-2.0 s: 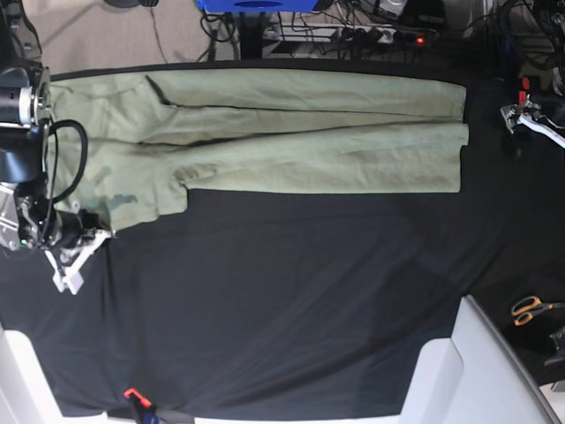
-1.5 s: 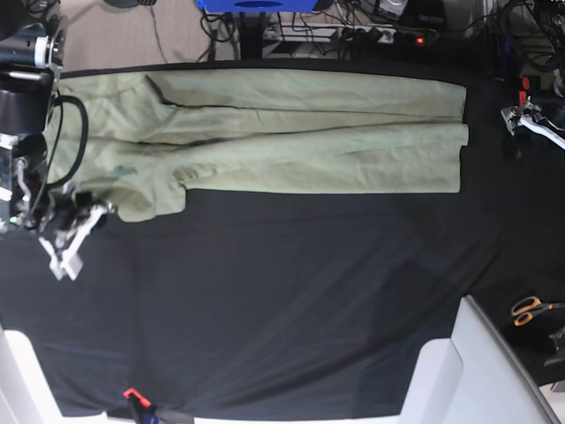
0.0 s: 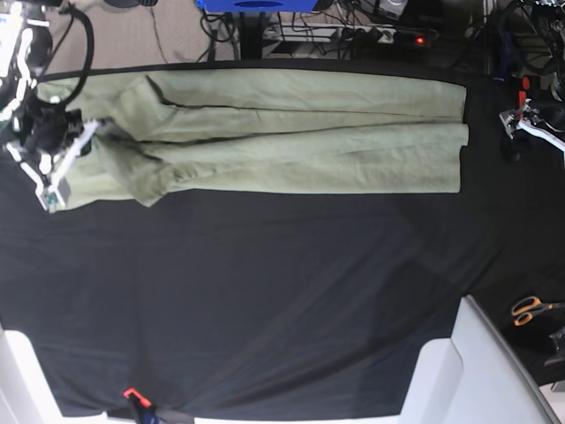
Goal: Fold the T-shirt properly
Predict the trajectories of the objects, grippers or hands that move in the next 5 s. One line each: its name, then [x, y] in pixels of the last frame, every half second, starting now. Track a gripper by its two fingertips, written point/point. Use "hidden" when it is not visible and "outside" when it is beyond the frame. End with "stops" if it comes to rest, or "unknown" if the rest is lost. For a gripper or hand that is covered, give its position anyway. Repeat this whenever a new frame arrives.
light green T-shirt: [250, 134] [250, 134] [250, 134] [250, 134] [250, 134] [250, 134] [247, 135] [242, 136] stops
robot's left gripper: [546, 147]/[507, 158] [547, 147]/[508, 158] [547, 147]/[508, 158] [529, 149]/[488, 157] [529, 148]/[488, 155] [530, 148]/[489, 155] [530, 148]/[488, 155] [529, 148]/[488, 155] [488, 145]/[450, 143] [458, 139]/[421, 142] [432, 147]/[420, 149]
robot's right gripper: [88, 156]/[87, 156] [89, 123]/[88, 123] [90, 149]/[89, 149] [69, 199]/[32, 200] [63, 231]/[35, 225] [67, 210]/[53, 206] [55, 211]/[49, 208] [49, 219]/[30, 207] [19, 180]/outside [27, 154]/[0, 140] [27, 153]/[0, 139]

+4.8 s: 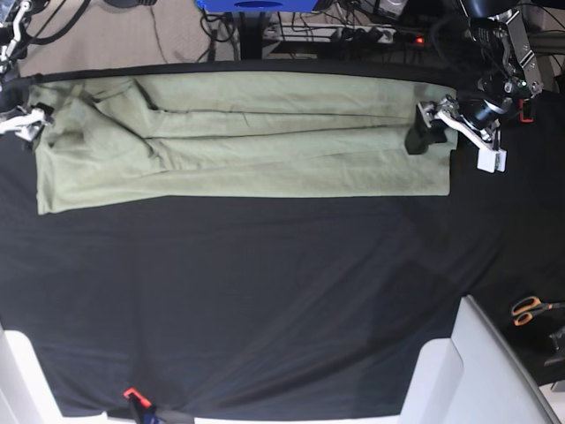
light green T-shirt: [238, 137] [245, 138] [252, 138] [253, 139] [246, 139] [242, 139] stops
robot's left gripper: [446, 144]/[410, 146] [442, 152]/[440, 152] [464, 165]/[460, 164] [351, 154]/[348, 152] [308, 160]/[304, 157] [285, 154]/[282, 152] [286, 155]/[283, 152] [239, 166]/[205, 126] [339, 155]/[338, 155] [378, 125]/[377, 125] [407, 112]/[406, 111]

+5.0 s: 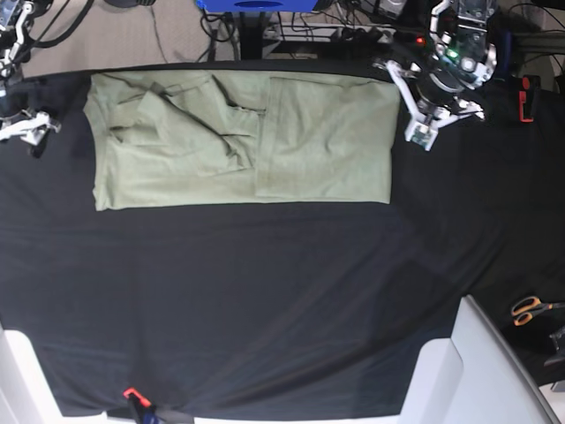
light green T-shirt: [241, 139] [241, 139] [241, 139] [241, 138] [241, 137] [222, 138] [201, 140] [226, 140] [248, 140] [259, 140] [260, 140]
robot's left gripper: [407, 112]/[406, 111] [460, 123]/[459, 123] [504, 96]/[504, 96] [504, 92]/[503, 92] [501, 93]/[501, 93] [485, 96]/[484, 96] stops
robot's right gripper: [33, 159]/[5, 146] [75, 171]/[41, 160] [74, 149]/[53, 128] [140, 155]/[116, 140] [146, 146]/[129, 136] [117, 136]/[115, 135] [89, 159]/[86, 158] [155, 161]/[152, 160] [215, 150]/[211, 149] [253, 140]/[249, 140] [260, 144]/[256, 144]

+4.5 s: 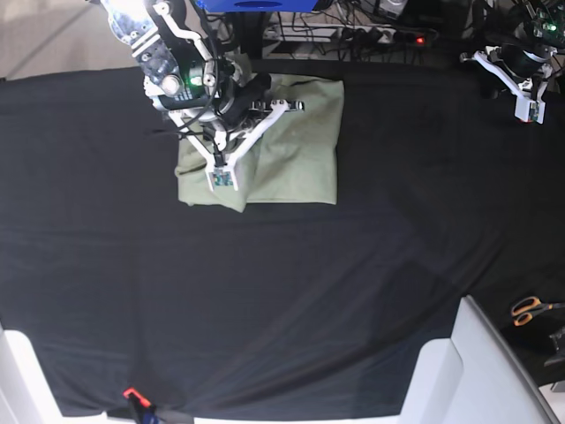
robot's left gripper: [485, 96]/[484, 95] [484, 95]/[484, 95] [477, 96]/[477, 96] [471, 96]/[471, 96] [471, 96]/[471, 96] [471, 95]/[470, 95] [474, 106]/[474, 106] [474, 106]/[474, 106] [475, 106]/[474, 106] [474, 105]/[474, 105] [470, 100]/[470, 100]
robot's right gripper: [253, 140]/[249, 140] [260, 144]/[256, 144] [263, 149]/[259, 149] [275, 151]/[271, 152] [287, 149]/[270, 151] [305, 127]/[285, 136] [334, 113]/[318, 128] [349, 140]/[333, 159] [241, 135]/[241, 135] [282, 168]/[282, 168] [304, 180]/[304, 180]

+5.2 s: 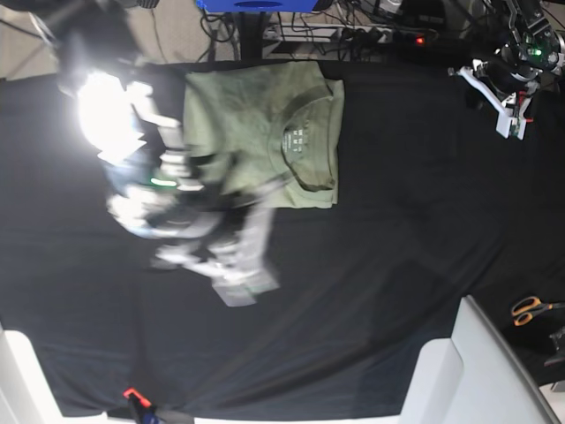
light green T-shirt: [261, 137] [261, 137] [261, 137] [259, 138] [265, 138] [271, 138] [264, 155] [259, 163] [254, 167] [248, 172] [249, 182]
robot's left gripper: [470, 104]/[469, 104] [407, 137]/[362, 123] [360, 147]/[319, 133] [299, 154]/[261, 132] [275, 129]/[271, 126] [292, 148]/[288, 142] [279, 176]/[279, 169] [259, 187]/[262, 180] [245, 190]/[248, 183] [244, 190]/[247, 183] [233, 220]/[249, 182]
robot's right gripper: [273, 238]/[272, 239] [159, 164]/[158, 164] [160, 138]/[160, 139] [160, 123]/[159, 123] [160, 123]/[159, 123] [159, 123]/[159, 123] [159, 124]/[159, 124] [160, 118]/[160, 118] stops

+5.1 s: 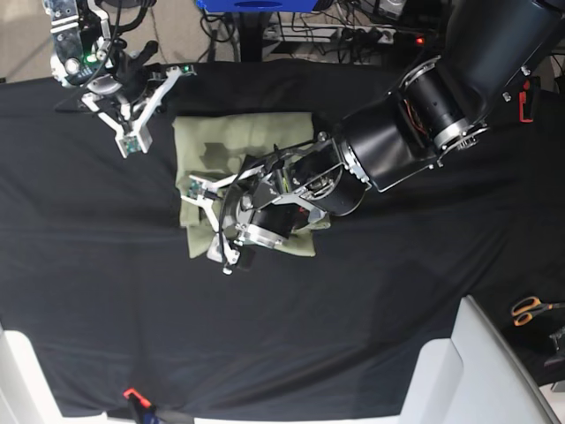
light green T-shirt: [250, 184] [248, 205] [248, 197] [250, 185] [251, 176] [251, 176] [251, 176] [248, 175] stops
robot's left gripper: [230, 229]/[249, 184] [226, 293]/[239, 242] [226, 294]/[240, 242] [251, 272]/[265, 219] [241, 270]/[246, 224] [332, 206]/[332, 205] [313, 202]/[313, 201] [298, 228]/[298, 228] [292, 252]/[292, 251] [283, 300]/[283, 299] [383, 184]/[383, 183]
robot's right gripper: [163, 114]/[163, 115] [163, 115]/[163, 115] [163, 115]/[163, 115] [163, 119]/[163, 119] [163, 124]/[162, 124] [161, 123]/[160, 123] [162, 123]/[162, 123] [163, 121]/[163, 121] [162, 122]/[162, 122] [160, 123]/[160, 123] [152, 119]/[152, 119]

